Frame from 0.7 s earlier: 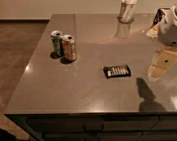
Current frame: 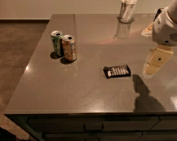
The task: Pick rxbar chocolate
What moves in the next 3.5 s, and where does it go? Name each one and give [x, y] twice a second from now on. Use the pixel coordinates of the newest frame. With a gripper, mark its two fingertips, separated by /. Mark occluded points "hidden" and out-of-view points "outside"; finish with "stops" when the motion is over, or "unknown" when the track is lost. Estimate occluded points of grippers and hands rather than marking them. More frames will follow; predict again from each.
black wrapped chocolate bar: [117, 71] [117, 71] [117, 71] [117, 71] [117, 71] [118, 73] [118, 72] [119, 68]
robot gripper: [147, 77]/[142, 34] [137, 78]/[133, 40] [128, 79]/[123, 45] [126, 83]/[119, 51] [123, 82]/[117, 57] [121, 79]/[118, 65] [121, 77]/[118, 67] [122, 73]/[119, 62]

